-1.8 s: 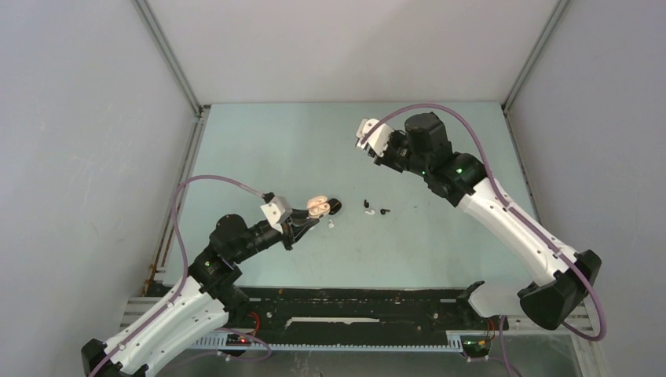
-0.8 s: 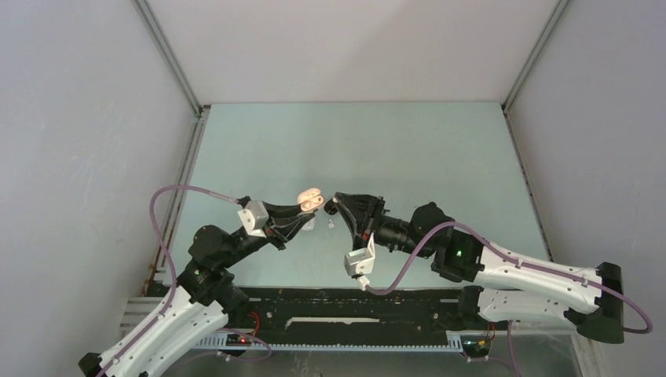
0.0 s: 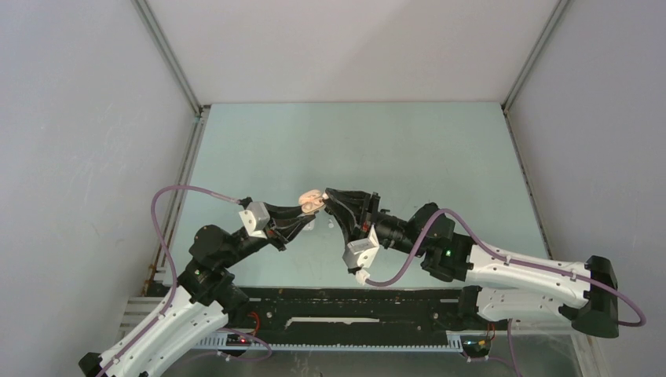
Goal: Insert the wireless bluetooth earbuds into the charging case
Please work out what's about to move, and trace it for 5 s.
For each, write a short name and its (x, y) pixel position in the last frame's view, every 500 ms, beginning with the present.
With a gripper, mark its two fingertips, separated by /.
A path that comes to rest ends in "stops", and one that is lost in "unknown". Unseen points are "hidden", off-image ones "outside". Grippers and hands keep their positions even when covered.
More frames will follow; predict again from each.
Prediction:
pink charging case: (311, 201) (310, 201) (310, 201) (310, 202) (310, 203) (310, 203) (311, 203) (312, 203) (313, 203) (319, 205) (326, 210)
pink earbud: (325, 196) (321, 198) (319, 198) (318, 199) (317, 199) (317, 200) (318, 202) (319, 204) (319, 204) (325, 206) (331, 212)
robot's left gripper: (313, 210)/(315, 213) (313, 210)/(315, 213) (313, 210)/(315, 213) (313, 211)/(315, 214) (313, 211)/(315, 214) (313, 212)/(315, 215) (313, 212)/(315, 215) (313, 212)/(315, 215) (313, 211)/(315, 214) (317, 213)/(318, 216) (324, 219)/(326, 222)
robot's right gripper: (322, 197)/(324, 192) (319, 200)/(320, 195) (317, 201)/(318, 196) (317, 202)/(318, 197) (317, 201)/(318, 196) (317, 204)/(318, 198) (317, 208)/(318, 197) (317, 219)/(317, 191) (346, 200)/(350, 166) (401, 185)/(416, 159) (377, 204)/(382, 181)

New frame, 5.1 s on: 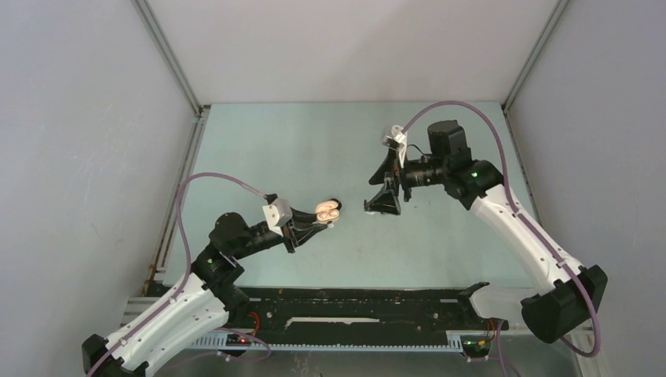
robot's right gripper: (365, 206)/(369, 182) (346, 217)/(349, 192) (336, 219)/(338, 194) (334, 216)/(338, 194) (333, 215)/(337, 193) (335, 224)/(336, 201) (362, 215)/(360, 188) (356, 231)/(352, 203) (342, 245)/(336, 216) (348, 238)/(345, 207) (357, 227)/(357, 196)

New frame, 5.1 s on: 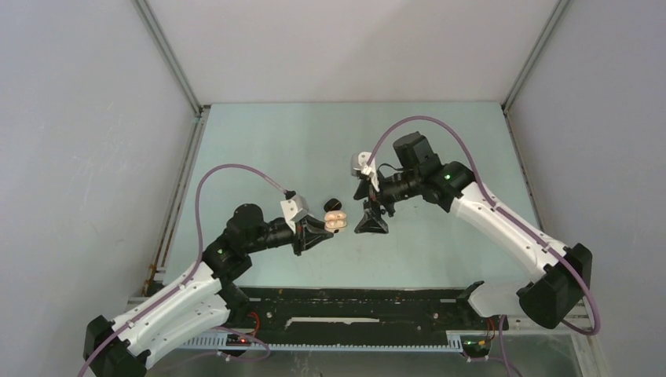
pink charging case: (335, 220) (336, 221) (339, 218) (364, 189) (389, 167) (387, 185) (382, 187) (380, 188) (380, 187) hidden (380, 187)
robot's left gripper: (332, 229)/(333, 232) (332, 230)/(333, 233) (331, 230)/(332, 233) (356, 201)/(358, 203) (390, 173)/(392, 173) (388, 189)/(390, 188) (382, 191)/(385, 191) (371, 196)/(380, 194) (340, 188)/(352, 188) (279, 191)/(307, 197) (259, 199)/(290, 203)
robot's right gripper: (354, 231)/(353, 200) (342, 248)/(336, 218) (357, 235)/(356, 201) (388, 204)/(401, 184) (401, 184)/(421, 166) (406, 180)/(428, 163) (408, 178)/(431, 162) (408, 179)/(431, 163) (402, 186)/(422, 170) (364, 204)/(375, 185) (325, 190)/(336, 173)

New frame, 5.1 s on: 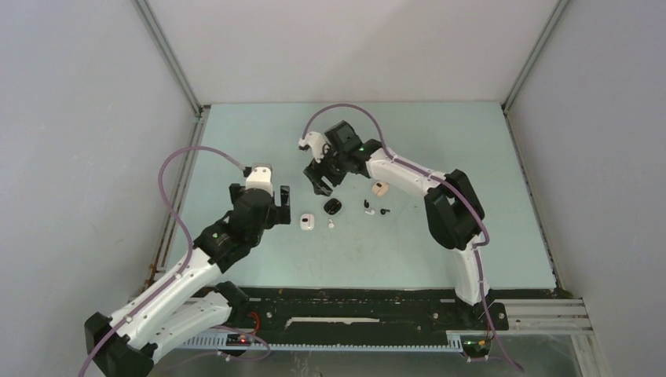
black charging case: (332, 206) (332, 206) (333, 206) (335, 206) (337, 204) (337, 204) (337, 205) (357, 204) (368, 203) (364, 207) (361, 209)
robot's left gripper: (253, 200)/(285, 202) (247, 199)/(279, 200) (252, 199)/(283, 201) (254, 199)/(285, 202) (256, 199)/(287, 203) (257, 200)/(288, 203) (259, 201)/(289, 204) (273, 201)/(297, 205) (330, 199)/(342, 204) (347, 203)/(354, 205) (355, 208)/(361, 209)
robot's right gripper: (317, 192)/(327, 175) (320, 199)/(335, 182) (324, 207)/(338, 190) (332, 210)/(346, 192) (333, 208)/(343, 195) (335, 209)/(345, 196) (337, 210)/(344, 200) (355, 207)/(360, 195) (369, 209)/(372, 195) (364, 215)/(366, 199) (363, 216)/(365, 201)

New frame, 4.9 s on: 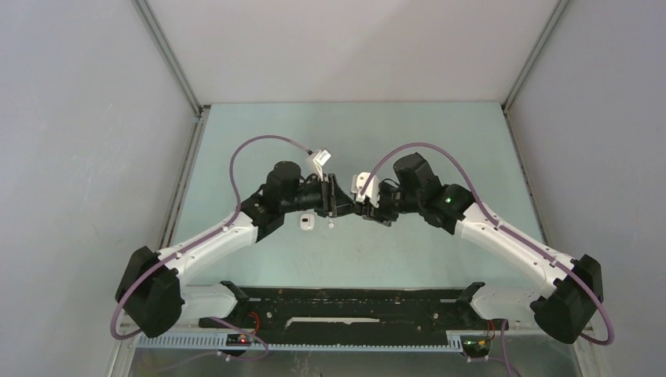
black charging case: (361, 209) (359, 210) (358, 210) (357, 237) (368, 246) (366, 247) (371, 244) stops
robot's left gripper: (354, 207)/(360, 208) (358, 210)/(363, 211) (360, 211)/(363, 212) (356, 244)/(358, 248) (366, 246)/(368, 252) (367, 242)/(371, 253) (373, 245)/(377, 257) (375, 245)/(378, 255) (379, 248)/(380, 254) stops
robot's right gripper: (363, 216)/(365, 200) (363, 218)/(364, 202) (362, 220)/(364, 201) (381, 232)/(378, 218) (374, 253)/(371, 239) (372, 248)/(371, 242) (374, 247)/(373, 240) (374, 249)/(373, 242) (374, 253)/(373, 241) (372, 240)/(372, 229) (389, 213)/(390, 203)

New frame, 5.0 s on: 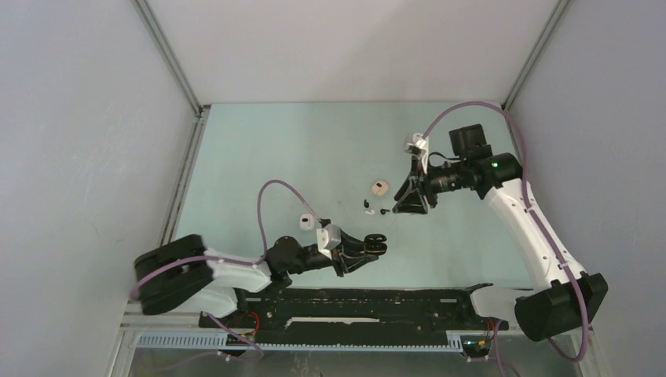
black charging case: (376, 244) (350, 234) (340, 236) (341, 233) (342, 232) (342, 232) (343, 233) (343, 234) (343, 231) (344, 216) (346, 197)
black earbud: (384, 211) (384, 211) (384, 211) (384, 211) (384, 211) (384, 211) (384, 212) (383, 212) (382, 200) (378, 172) (373, 158)
robot's left gripper: (377, 249)/(379, 255) (353, 240)/(355, 247) (341, 241)/(343, 247) (342, 239)/(344, 245) (343, 239)/(345, 245) (343, 239)/(345, 245) (343, 239)/(345, 245) (344, 241)/(345, 247) (344, 242)/(345, 247) (345, 218)/(348, 223) (345, 194)/(348, 198)
robot's right gripper: (392, 209)/(394, 199) (392, 198)/(394, 193) (379, 198)/(381, 194) (382, 208)/(385, 200) (380, 215)/(382, 206) (382, 215)/(384, 208) (381, 215)/(382, 209) (381, 213)/(382, 210) (381, 206)/(383, 202) (378, 168)/(379, 164) (368, 152)/(370, 148)

